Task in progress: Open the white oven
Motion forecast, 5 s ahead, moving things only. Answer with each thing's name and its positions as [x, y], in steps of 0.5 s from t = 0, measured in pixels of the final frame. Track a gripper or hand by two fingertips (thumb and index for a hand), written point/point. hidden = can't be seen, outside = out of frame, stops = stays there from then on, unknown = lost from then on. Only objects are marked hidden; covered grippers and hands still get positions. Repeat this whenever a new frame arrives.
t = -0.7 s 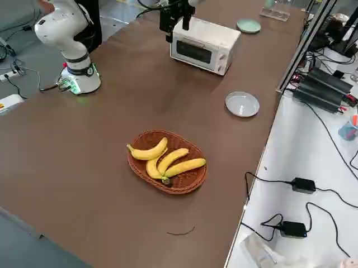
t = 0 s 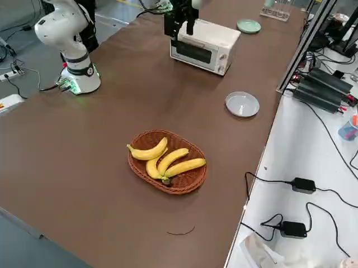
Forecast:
white oven door: [194, 52] [194, 52] [194, 52] [194, 52] [194, 52] [194, 52] [193, 53] [190, 57] [188, 61] [187, 66] [186, 71]
left gripper: [174, 46]/[190, 35] [183, 47]/[193, 40] [190, 48]/[194, 44] [188, 46]/[192, 43] [188, 46]/[191, 43] [188, 46]/[191, 43] [187, 48]/[189, 45] [183, 57]/[186, 54] [179, 66]/[182, 63] [176, 84]/[178, 83] [172, 109]/[175, 110]
right gripper: outside outside outside [216, 14]/[218, 14] [213, 21]/[215, 21] [210, 29]/[213, 29] [210, 29]/[213, 29] [210, 29]/[213, 29] [210, 29]/[213, 29] [216, 23]/[219, 23] [227, 13]/[229, 13]

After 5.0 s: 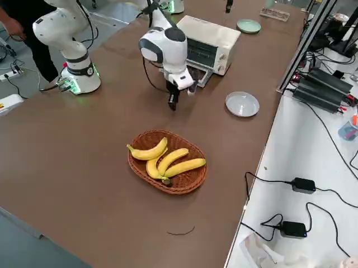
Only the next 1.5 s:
left gripper: [172, 109]/[175, 110] [170, 88]/[178, 84] [168, 67]/[181, 58] [166, 50]/[183, 37]
human hand: [24, 33]/[22, 40] [34, 24]/[31, 31] [43, 15]/[41, 21] [51, 7]/[48, 13]

